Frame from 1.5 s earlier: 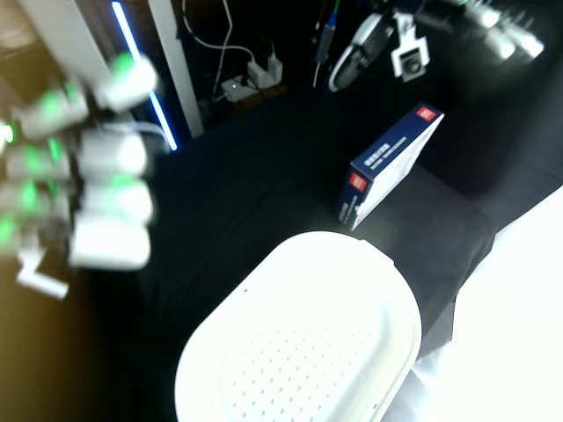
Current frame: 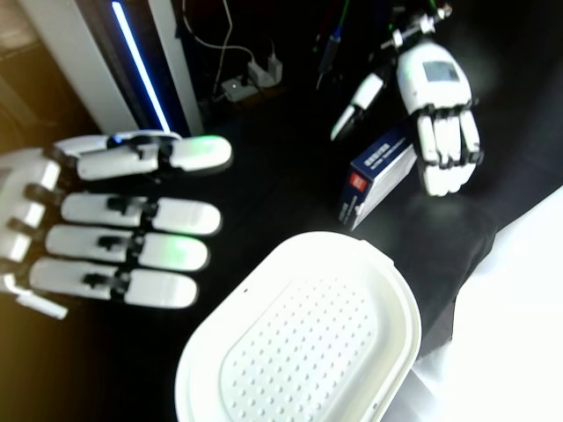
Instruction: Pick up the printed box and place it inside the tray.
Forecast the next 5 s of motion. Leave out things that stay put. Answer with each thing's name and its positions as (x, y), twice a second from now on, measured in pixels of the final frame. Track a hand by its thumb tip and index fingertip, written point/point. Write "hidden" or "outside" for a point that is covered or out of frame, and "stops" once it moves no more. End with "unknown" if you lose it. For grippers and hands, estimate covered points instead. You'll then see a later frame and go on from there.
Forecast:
printed white and blue box: (390, 165) (397, 141) (404, 117) (411, 92) (385, 91) (365, 115) (343, 133) (335, 132) (329, 134) (310, 146) (287, 160)
left robot hand: (179, 141)/(229, 151) (184, 142)/(238, 149) (188, 144)/(247, 148) (192, 146)/(256, 146) (251, 136)/(326, 114) (269, 122)/(347, 132) (276, 122)/(362, 135) (289, 153)/(329, 169) (291, 162)/(319, 175) (267, 179)/(292, 194) (235, 199)/(261, 217)
right robot hand: (333, 138)/(435, 192) (351, 120)/(430, 159) (369, 102)/(424, 127) (387, 84)/(419, 95) (362, 84)/(388, 97) (345, 111)/(369, 128) (332, 126)/(350, 146) (324, 128)/(340, 149) (319, 131)/(333, 154) (314, 111)/(369, 124) (309, 85)/(415, 85)

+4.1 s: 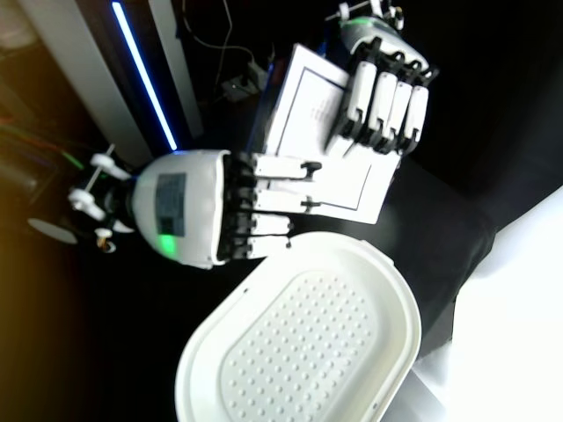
printed white and blue box: (328, 134) (305, 149) (282, 163) (279, 194) (295, 248) (293, 285) (292, 296) (291, 306) (291, 297) (283, 312) (275, 335)
left robot hand: (292, 164)/(317, 176) (260, 183)/(286, 199) (228, 203)/(254, 222) (229, 219)/(254, 237) (261, 238)/(285, 250) (266, 256)/(302, 263) (270, 255)/(333, 257) (274, 253)/(363, 251) (262, 232)/(356, 195) (231, 188)/(324, 85) (236, 169)/(289, 56)
right robot hand: (318, 132)/(332, 155) (313, 106)/(378, 116) (308, 80)/(424, 78) (305, 65)/(447, 53) (302, 71)/(437, 58) (299, 80)/(432, 74) (299, 81)/(429, 85) (299, 83)/(426, 95) (305, 83)/(434, 93) (305, 75)/(435, 82) (299, 71)/(429, 76)

